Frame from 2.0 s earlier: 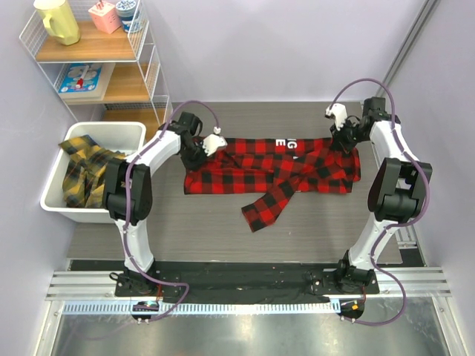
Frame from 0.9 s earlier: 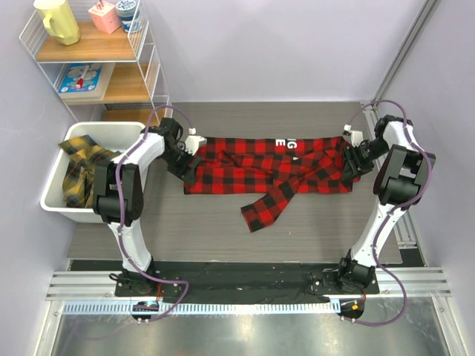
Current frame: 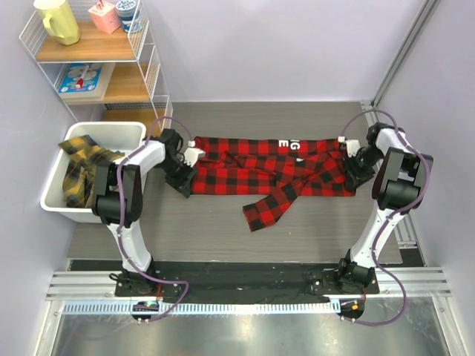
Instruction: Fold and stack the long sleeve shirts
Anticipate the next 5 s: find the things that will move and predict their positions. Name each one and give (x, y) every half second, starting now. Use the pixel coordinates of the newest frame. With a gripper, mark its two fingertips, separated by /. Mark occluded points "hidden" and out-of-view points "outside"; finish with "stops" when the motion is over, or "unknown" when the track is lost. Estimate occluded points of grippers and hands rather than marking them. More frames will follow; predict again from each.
red and black plaid shirt: (277, 172) (277, 172) (277, 172) (277, 171) (276, 167) (279, 158) (283, 153) (280, 160) (275, 166) stops
robot's left gripper: (182, 192)/(189, 196) (188, 137)/(205, 155) (182, 147)/(202, 161) (171, 146)/(195, 155) (182, 150)/(202, 159) (184, 139)/(204, 147) (182, 137)/(202, 145) (183, 139)/(204, 147) (176, 148)/(197, 154) (171, 151)/(192, 156) (178, 154)/(196, 157)
robot's right gripper: (347, 190)/(354, 188) (306, 172)/(311, 158) (264, 206)/(259, 190) (260, 205)/(259, 204) (257, 169)/(257, 169) (272, 92)/(272, 92) (287, 67)/(287, 67) (279, 109)/(279, 109) (250, 132)/(250, 132) (236, 140)/(238, 138) (228, 150)/(237, 136)

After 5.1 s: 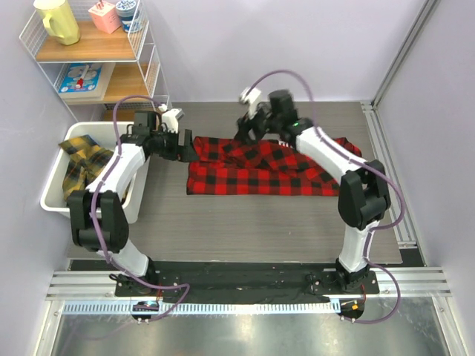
robot's left gripper: (181, 154)/(199, 157) (187, 151)/(204, 154) (182, 153)/(199, 157) (181, 153)/(198, 156) (181, 153)/(197, 155) (181, 154)/(198, 157) (181, 154)/(198, 157) (181, 156)/(198, 158) (184, 167)/(200, 164) (202, 175)/(212, 171) (207, 176)/(216, 173)
robot's right gripper: (236, 138)/(246, 126) (245, 141)/(254, 141) (242, 143)/(249, 144) (240, 143)/(243, 144) (229, 160)/(231, 160) (244, 145)/(254, 143) (245, 155)/(252, 153) (233, 166)/(238, 162) (224, 186)/(231, 173) (239, 159)/(250, 148) (294, 159)/(307, 157)

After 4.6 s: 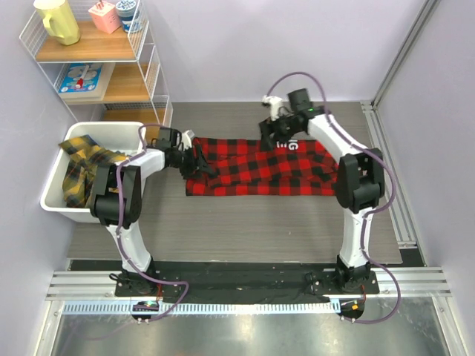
red and black plaid shirt: (275, 166) (275, 166) (273, 163) (270, 155) (266, 156) (266, 169) (271, 187) (271, 173) stops
robot's left gripper: (204, 177)/(213, 172) (209, 175)/(214, 173) (202, 172)/(207, 172) (194, 156)/(212, 165) (220, 151)/(226, 163) (239, 214)/(238, 228) (217, 166)/(230, 183) (206, 159)/(223, 170) (241, 173)/(251, 185) (228, 170)/(236, 181) (235, 168)/(242, 182)
robot's right gripper: (259, 151)/(271, 142) (299, 162)/(312, 160) (310, 168)/(320, 167) (312, 142)/(323, 138) (306, 123)/(326, 115) (313, 146)/(332, 143) (286, 150)/(299, 145) (280, 136)/(296, 128) (291, 146)/(300, 143) (282, 172)/(286, 172) (287, 158)/(294, 154)

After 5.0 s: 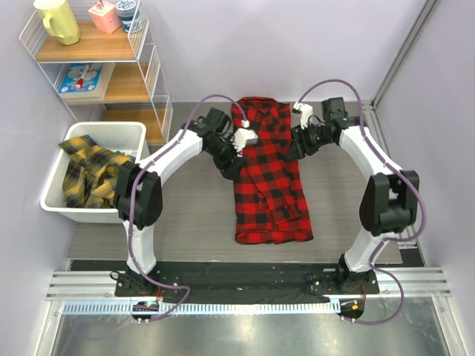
red and black plaid shirt: (269, 172) (265, 172) (263, 171) (263, 171) (263, 171) (263, 171) (262, 169) (261, 168) (261, 162) (261, 151) (261, 150)
robot's left gripper: (232, 167)/(239, 181) (239, 193)/(243, 205) (230, 183)/(235, 203) (230, 204)/(230, 228) (234, 220)/(230, 245) (242, 225)/(239, 236) (242, 238)/(242, 239) (243, 221)/(243, 221) (246, 188)/(246, 189) (243, 154)/(243, 155) (243, 148)/(243, 155)
robot's right gripper: (286, 158)/(293, 154) (292, 158)/(307, 147) (295, 137)/(314, 122) (291, 220)/(292, 195) (297, 252)/(290, 232) (290, 237)/(287, 227) (291, 233)/(291, 232) (288, 222)/(288, 222) (287, 188)/(287, 188) (280, 155)/(280, 155) (281, 150)/(283, 141)

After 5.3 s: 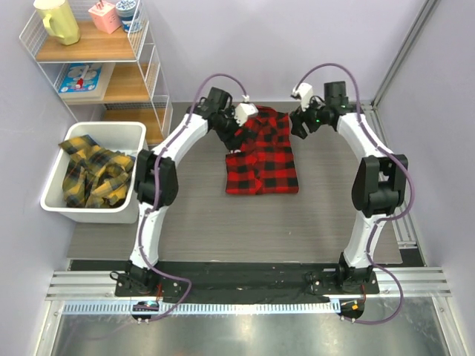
robot's left gripper: (232, 134)/(240, 147) (239, 179)/(247, 180) (243, 190)/(251, 186) (238, 178)/(245, 177) (235, 157)/(243, 156) (226, 155)/(235, 155) (245, 195)/(253, 189) (235, 188)/(242, 184) (235, 161)/(240, 159) (241, 150)/(249, 153) (250, 149)/(258, 152)
robot's right gripper: (291, 133)/(302, 121) (275, 171)/(280, 169) (276, 188)/(279, 190) (283, 172)/(288, 174) (275, 154)/(280, 156) (276, 152)/(282, 153) (268, 186)/(272, 191) (284, 177)/(289, 181) (279, 152)/(283, 155) (275, 148)/(279, 148) (277, 146)/(280, 147)

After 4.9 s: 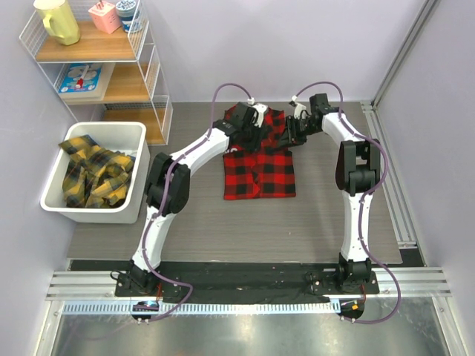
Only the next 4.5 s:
robot's left gripper: (252, 145)/(260, 149) (249, 153)/(257, 157) (250, 155)/(257, 158) (254, 155)/(254, 155) (254, 151)/(254, 151) (262, 157)/(262, 157) (256, 151)/(262, 153) (232, 147)/(240, 148) (224, 152)/(230, 157) (228, 150)/(228, 151)
robot's right gripper: (276, 147)/(280, 147) (277, 148)/(281, 149) (277, 148)/(281, 149) (277, 150)/(281, 151) (277, 150)/(281, 150) (275, 150)/(279, 151) (270, 149)/(274, 151) (261, 151)/(266, 152) (259, 151)/(262, 152) (261, 150)/(261, 150)

